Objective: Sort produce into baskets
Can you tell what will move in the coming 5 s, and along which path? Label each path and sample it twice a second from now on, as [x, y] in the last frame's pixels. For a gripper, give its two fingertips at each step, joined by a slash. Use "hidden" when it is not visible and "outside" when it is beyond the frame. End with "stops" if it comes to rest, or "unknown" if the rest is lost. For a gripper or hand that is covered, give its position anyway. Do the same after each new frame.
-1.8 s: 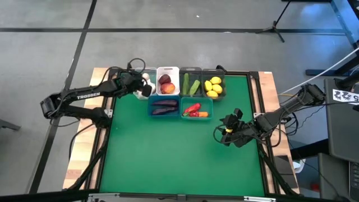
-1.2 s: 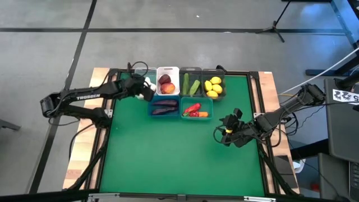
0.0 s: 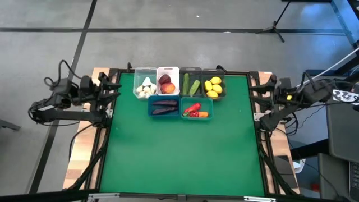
robot's left gripper: [122, 86]/[121, 93] [137, 99]/[135, 105] [141, 114]/[139, 120] [128, 122]/[123, 129] [128, 122]/[123, 128] [136, 128]/[132, 135] [139, 125]/[136, 132] [138, 125]/[135, 131] [142, 117]/[139, 123] stops
robot's right gripper: [247, 98]/[247, 90] [243, 109]/[241, 103] [234, 117]/[233, 110] [232, 115]/[231, 109] [236, 115]/[235, 108] [228, 122]/[228, 114] [228, 122]/[228, 114] [230, 136]/[228, 127] [224, 125]/[223, 117] [223, 116]/[223, 109] [224, 120]/[223, 113]

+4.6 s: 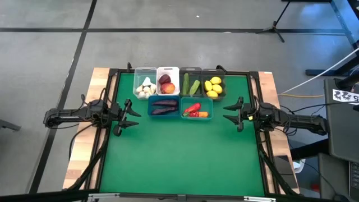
robot's right gripper: [223, 116]/[223, 109] [224, 123]/[223, 115] stops

